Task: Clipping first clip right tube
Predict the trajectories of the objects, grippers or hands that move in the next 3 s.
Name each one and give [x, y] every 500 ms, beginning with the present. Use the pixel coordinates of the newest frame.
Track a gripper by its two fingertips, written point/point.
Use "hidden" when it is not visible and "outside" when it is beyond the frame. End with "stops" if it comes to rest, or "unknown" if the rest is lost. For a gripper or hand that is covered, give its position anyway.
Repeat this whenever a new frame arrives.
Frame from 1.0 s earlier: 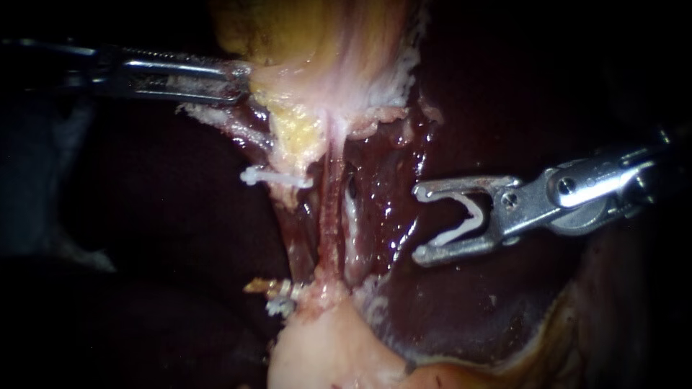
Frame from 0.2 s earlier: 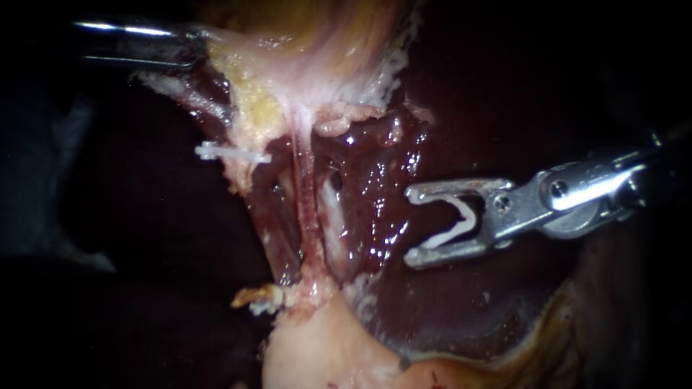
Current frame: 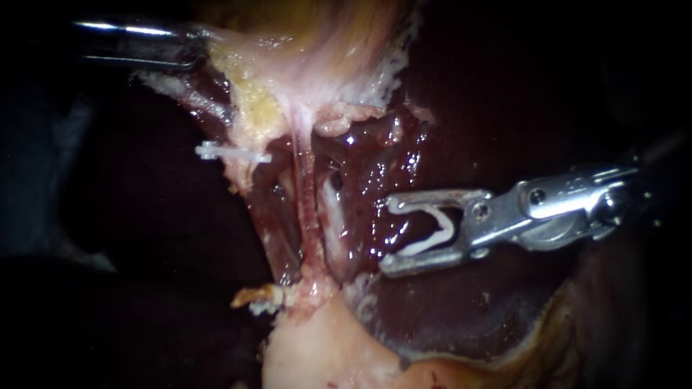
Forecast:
white surgical clip: [426, 231] [367, 251] [322, 263] [313, 287] [304, 301] [299, 291] [299, 284]
right gripper: [387, 203]/[382, 267] [333, 228]/[324, 282] [285, 244]/[278, 295] [273, 269]/[268, 323] [262, 284]/[260, 334] [258, 285]/[256, 305] [256, 282]/[255, 292]

